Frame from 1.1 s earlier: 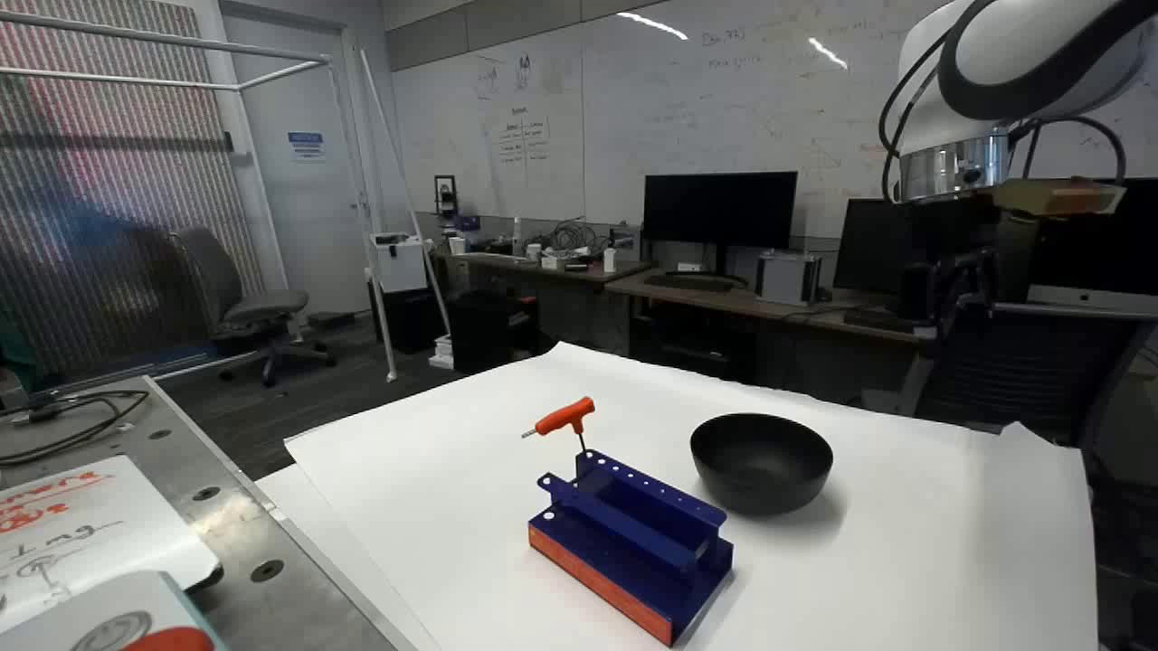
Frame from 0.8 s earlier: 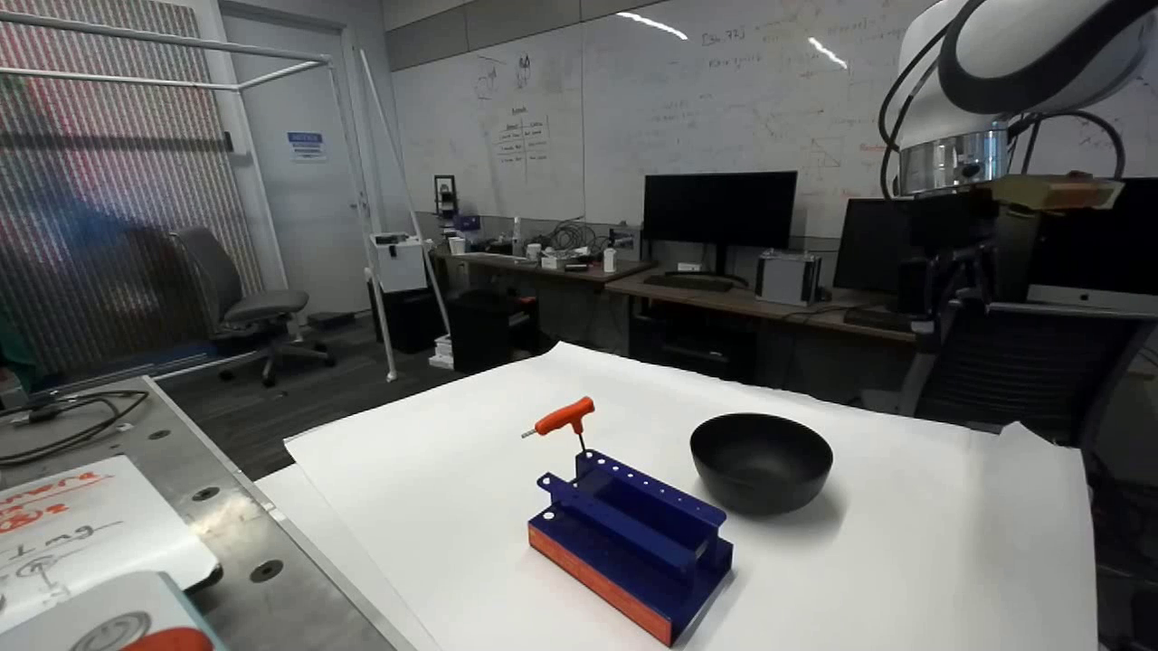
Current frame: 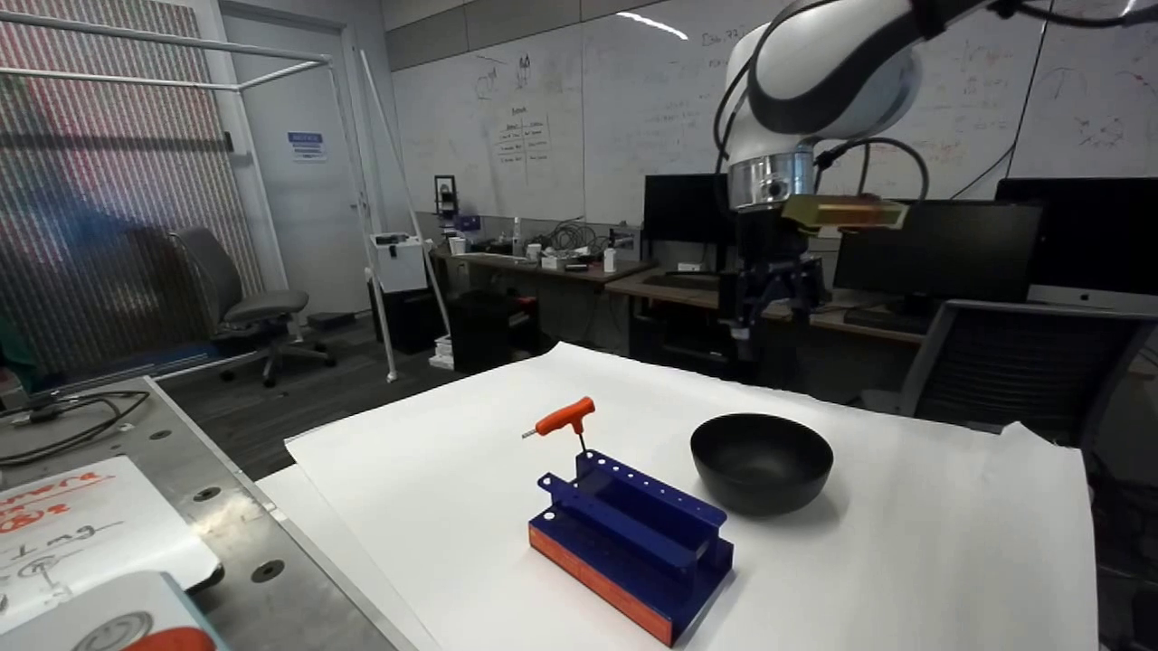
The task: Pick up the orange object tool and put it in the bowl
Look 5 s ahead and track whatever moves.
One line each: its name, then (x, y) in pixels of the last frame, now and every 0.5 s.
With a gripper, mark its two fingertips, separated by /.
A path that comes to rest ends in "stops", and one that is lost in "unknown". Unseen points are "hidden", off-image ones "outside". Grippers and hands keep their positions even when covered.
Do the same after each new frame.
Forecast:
orange T-handle hex key: (566, 421) (566, 421) (566, 421) (566, 421) (566, 421) (567, 421) (568, 421) (564, 411) (581, 394) (618, 372) (655, 350)
blue metal tool stand: (631, 546) (631, 546) (631, 546) (631, 546) (631, 546) (631, 546) (631, 547) (628, 548) (622, 545) (614, 538) (606, 532)
gripper: (807, 346)/(758, 359) (734, 376)/(698, 398) (669, 381)/(651, 408) (631, 396)/(634, 423) (600, 410)/(607, 437) (584, 419)/(595, 446) (579, 433)/(585, 447) (576, 431)/(578, 437) (557, 392)/(556, 398) (552, 311)/(546, 316) (636, 325)/(629, 330)

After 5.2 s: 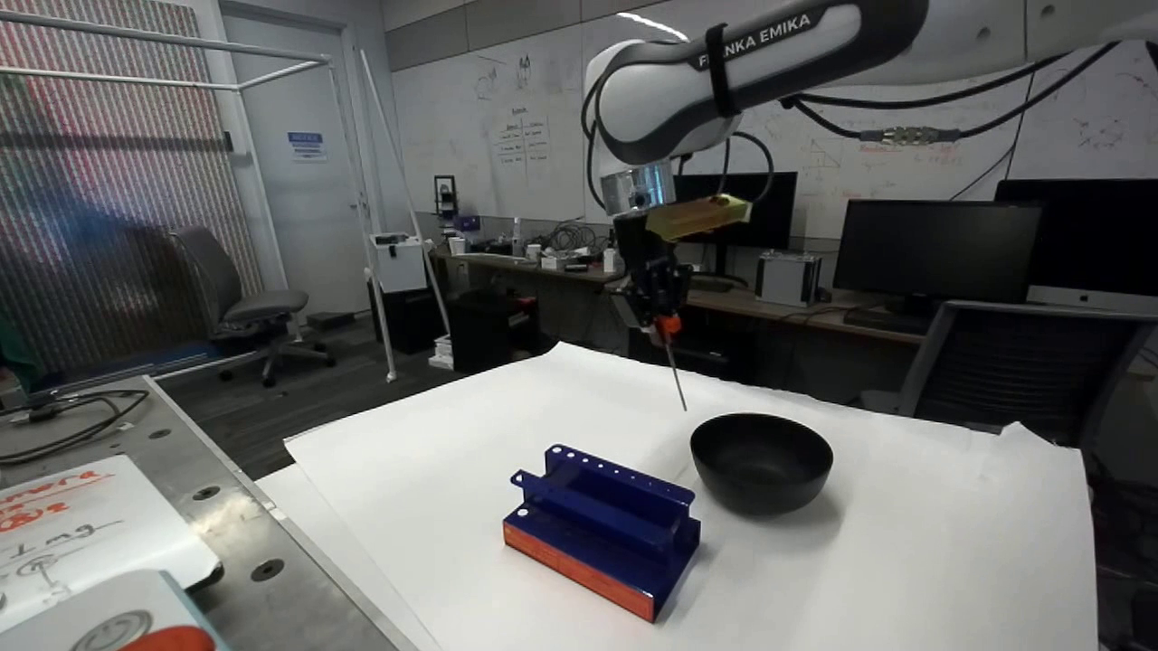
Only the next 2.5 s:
orange T-handle hex key: (669, 342) (701, 359) (733, 376) (750, 392) (732, 419) (720, 425)
gripper: (670, 343)/(662, 347) (702, 353)/(691, 355) (736, 374)/(724, 377) (757, 398)/(744, 400) (758, 406)/(736, 409) (769, 398)/(714, 404)

